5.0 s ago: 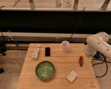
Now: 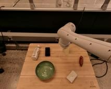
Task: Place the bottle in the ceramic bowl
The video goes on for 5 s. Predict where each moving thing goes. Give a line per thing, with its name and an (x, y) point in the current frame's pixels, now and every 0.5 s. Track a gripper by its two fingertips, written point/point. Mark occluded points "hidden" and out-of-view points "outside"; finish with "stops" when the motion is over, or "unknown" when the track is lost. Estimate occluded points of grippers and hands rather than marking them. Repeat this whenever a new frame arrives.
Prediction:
robot's right gripper: (65, 55)/(59, 45) (61, 54)/(54, 44) (57, 52)/(50, 43) (54, 52)/(46, 42) (51, 51)/(42, 42) (46, 50)/(38, 41) (43, 50)/(35, 42) (41, 50)/(32, 42) (40, 50)/(31, 42) (40, 50)/(31, 43) (39, 51)/(31, 43)

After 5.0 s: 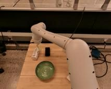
robot's right gripper: (39, 51)/(31, 43) (39, 52)/(31, 45) (39, 53)/(32, 46) (40, 54)/(32, 47) (39, 55)/(32, 48) (40, 56)/(32, 50) (40, 56)/(31, 51) (40, 57)/(32, 52) (40, 57)/(32, 52) (40, 57)/(31, 52) (38, 56)/(32, 53)

